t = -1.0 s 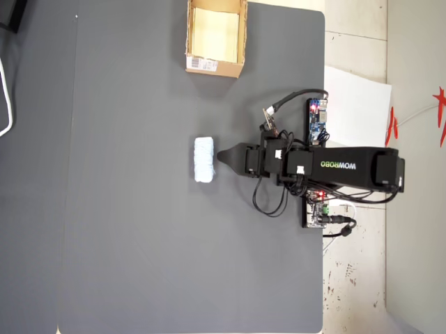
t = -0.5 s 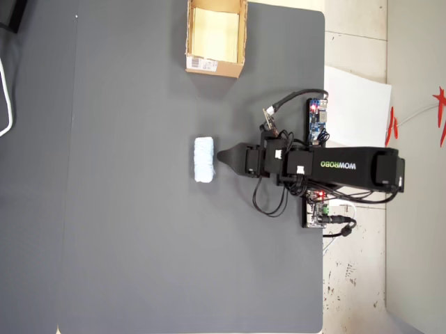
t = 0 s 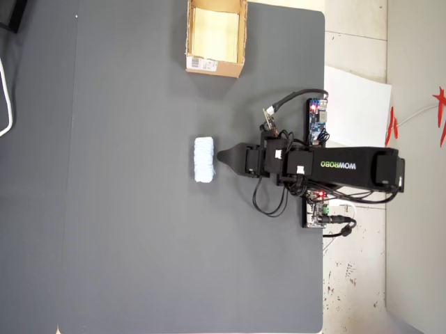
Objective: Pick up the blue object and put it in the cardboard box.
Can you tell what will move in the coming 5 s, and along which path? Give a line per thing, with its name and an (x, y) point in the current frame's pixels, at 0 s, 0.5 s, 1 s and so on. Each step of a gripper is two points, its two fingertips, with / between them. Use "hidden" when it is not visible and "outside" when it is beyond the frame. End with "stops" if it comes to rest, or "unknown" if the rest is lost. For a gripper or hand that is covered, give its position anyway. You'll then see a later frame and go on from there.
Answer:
light blue yarn roll: (203, 159) (203, 159) (203, 159) (203, 159) (203, 159) (203, 159) (203, 159) (204, 159) (204, 159) (204, 156) (203, 141)
gripper: (220, 157)/(214, 152) (220, 157)/(214, 152) (220, 157)/(214, 152) (220, 157)/(214, 152) (220, 157)/(214, 152) (220, 160)/(214, 155) (219, 165)/(211, 161) (215, 165)/(202, 162) (203, 165)/(188, 162) (185, 166)/(176, 164) (182, 145)/(176, 141)

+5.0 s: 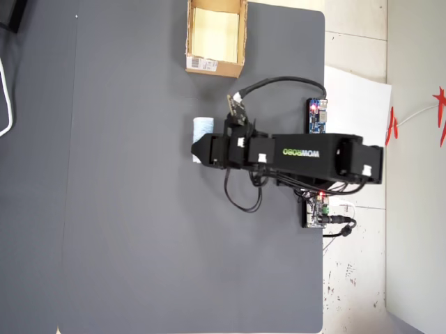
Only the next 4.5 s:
light blue yarn roll: (203, 141) (213, 112) (220, 58) (222, 42) (219, 36) (212, 35) (205, 34) stops
gripper: (182, 145)/(176, 141) (194, 119)/(193, 115) (207, 41)/(208, 37) (214, 8)/(209, 2) (211, 12)/(204, 3) (206, 13)/(200, 2) (187, 72)/(188, 62) (194, 140)/(195, 133) (208, 161)/(208, 155) (219, 163)/(213, 158)

